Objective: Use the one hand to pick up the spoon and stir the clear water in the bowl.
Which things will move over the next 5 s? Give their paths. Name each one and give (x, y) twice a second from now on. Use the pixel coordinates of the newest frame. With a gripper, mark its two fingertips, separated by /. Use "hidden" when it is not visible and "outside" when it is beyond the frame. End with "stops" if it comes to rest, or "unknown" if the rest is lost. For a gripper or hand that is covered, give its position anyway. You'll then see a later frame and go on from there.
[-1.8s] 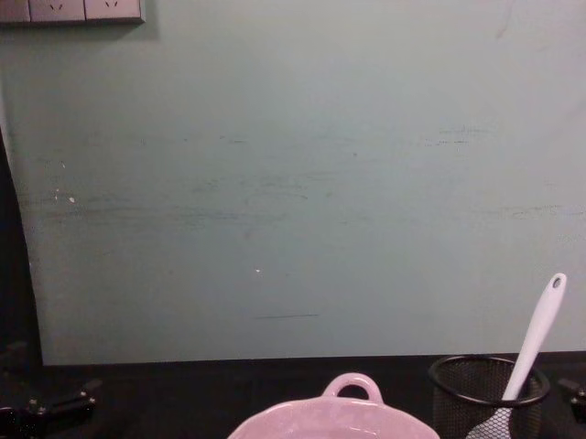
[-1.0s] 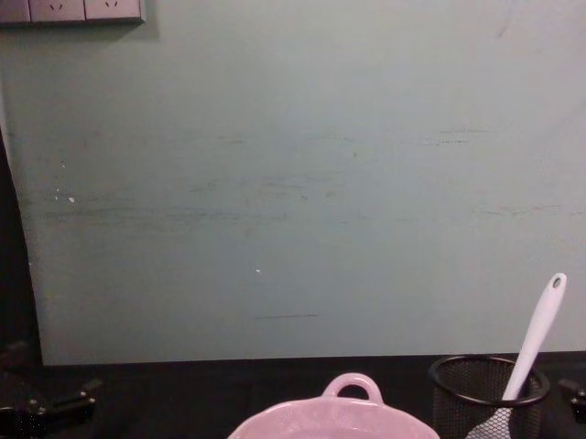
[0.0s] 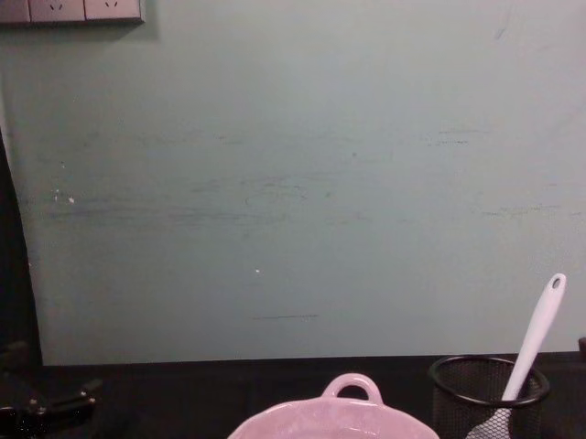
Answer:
white silicone spatula: (515, 386) (515, 386) (515, 386) (515, 386) (515, 386) (512, 362) (509, 323) (506, 292) (504, 261) (492, 244) (429, 244)
robot's right gripper: outside (558, 301)/outside (534, 268)/(580, 300) (525, 265)/(561, 300) (533, 275)/(551, 293) (547, 267)/(553, 272) (509, 189)/(516, 190) (486, 126)/(493, 127) (487, 130)/(494, 130) (488, 130)/(494, 131) (409, 117)/(415, 118)

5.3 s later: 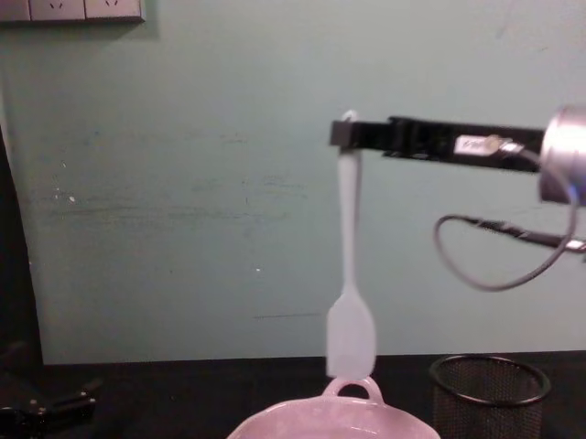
white silicone spatula: (351, 252) (304, 346) (283, 391) (321, 382) (358, 373) (357, 370) (298, 376) (289, 354) (348, 352) (350, 362) (307, 377)
robot's right gripper: (332, 137)/(339, 137) (281, 229)/(288, 227) (255, 272)/(261, 269) (250, 244)/(257, 242) (321, 241)/(327, 239) (354, 250)/(361, 248) (287, 257)/(294, 256) (271, 236)/(277, 235) (349, 231)/(355, 231) (370, 249)/(376, 249) (300, 250)/(306, 250)

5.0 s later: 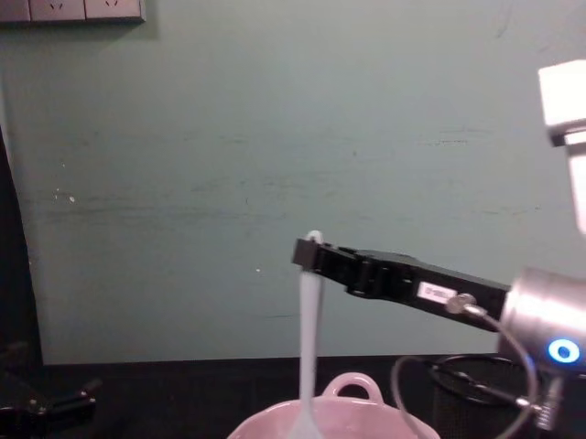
white silicone spatula: (307, 377) (300, 360) (336, 360) (382, 370) (320, 374) (296, 361) (306, 359) (319, 371) (332, 383) (339, 372) (345, 356)
robot's right gripper: (300, 250)/(306, 250) (284, 245)/(290, 245) (356, 234)/(362, 234) (375, 249)/(381, 249) (311, 256)/(317, 256) (276, 239)/(282, 239) (337, 235)/(342, 235) (376, 249)/(382, 249) (343, 258)/(349, 258) (266, 253)/(273, 253) (300, 236)/(306, 236)

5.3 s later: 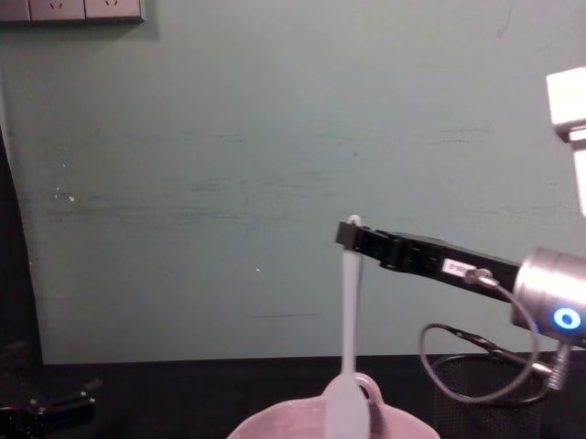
white silicone spatula: (349, 346) (327, 352) (305, 359) (283, 365) (304, 368) (325, 370) (346, 373) (286, 375) (322, 362) (357, 354) (335, 375)
robot's right gripper: (345, 232)/(351, 232) (369, 245)/(375, 245) (314, 250)/(320, 250) (277, 244)/(284, 244) (329, 236)/(335, 237) (375, 243)/(381, 243) (342, 247)/(348, 247) (283, 250)/(289, 250) (295, 240)/(301, 240) (353, 242)/(359, 242) (328, 253)/(334, 253)

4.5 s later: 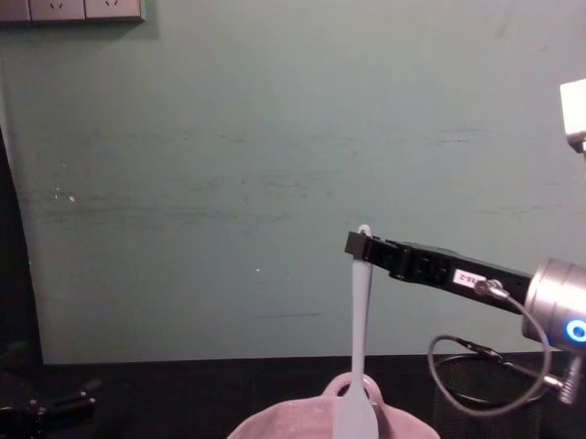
white silicone spatula: (357, 354) (335, 375) (331, 362) (383, 257) (486, 237) (490, 319) (486, 363) (486, 370) (494, 370) (501, 370) (501, 370)
robot's right gripper: (353, 242)/(359, 242) (328, 253)/(334, 253) (326, 239)/(332, 239) (386, 135)/(392, 136) (498, 118)/(504, 119) (507, 208)/(514, 209) (494, 253)/(500, 255) (498, 255)/(504, 257) (509, 276)/(516, 279) (508, 274)/(536, 285) (533, 283)/outside

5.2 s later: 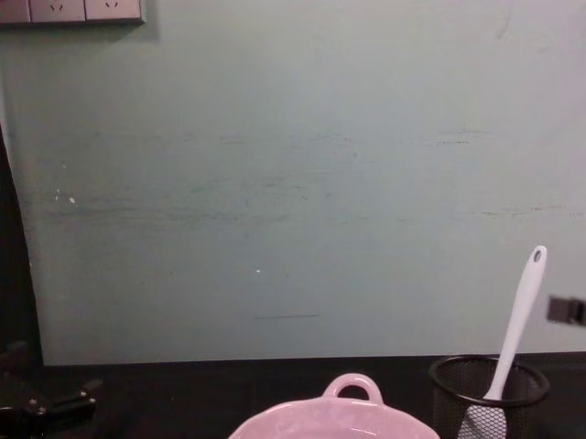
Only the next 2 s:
robot's right gripper: (552, 308)/outside outside (571, 356)/outside stops

